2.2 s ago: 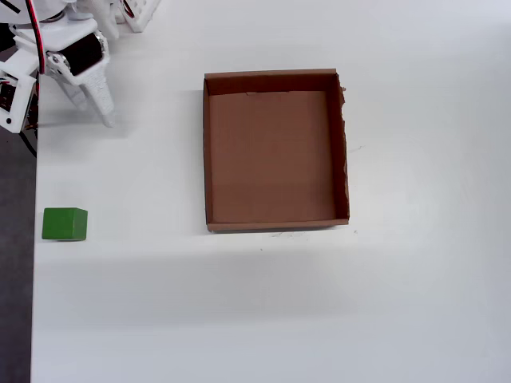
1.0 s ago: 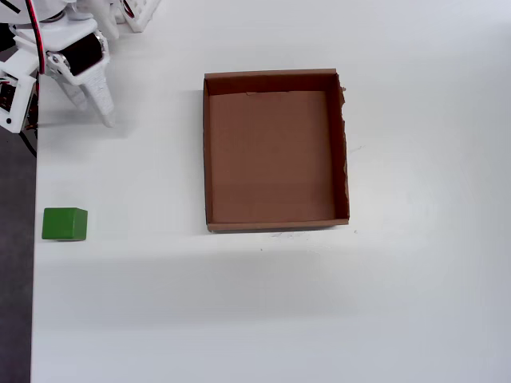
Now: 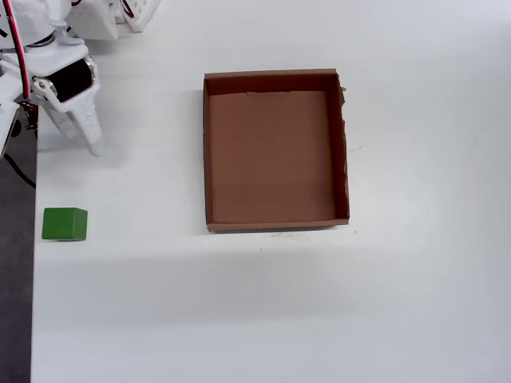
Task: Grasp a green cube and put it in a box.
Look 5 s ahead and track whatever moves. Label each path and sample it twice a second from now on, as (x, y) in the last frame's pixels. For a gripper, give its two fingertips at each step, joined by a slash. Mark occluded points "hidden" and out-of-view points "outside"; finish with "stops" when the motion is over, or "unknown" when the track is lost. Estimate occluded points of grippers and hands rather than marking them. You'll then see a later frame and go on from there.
green cube: (65, 224) (65, 224) (65, 224) (64, 225) (64, 225) (64, 225) (64, 225) (63, 225) (71, 218) (128, 176) (214, 121)
gripper: (66, 132)/(71, 137) (34, 158)/(46, 166) (26, 176)/(40, 184) (28, 194)/(42, 199) (37, 215)/(52, 219) (39, 214)/(49, 217) (37, 217)/(44, 219) (36, 217)/(39, 218) (39, 214)/(40, 214) (109, 165)/(109, 165) (193, 105)/(193, 105)

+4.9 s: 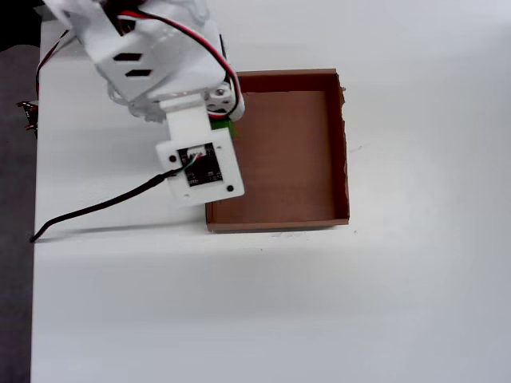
green cube: (214, 121) hidden hidden hidden hidden (267, 165) stops
gripper: (179, 113)/(180, 113) (236, 134)/(237, 134) (237, 156)/(237, 156) (242, 162)/(242, 161) (231, 185)/(239, 185) (78, 121)/(85, 124) (87, 97)/(93, 101) (85, 82)/(90, 86) stops

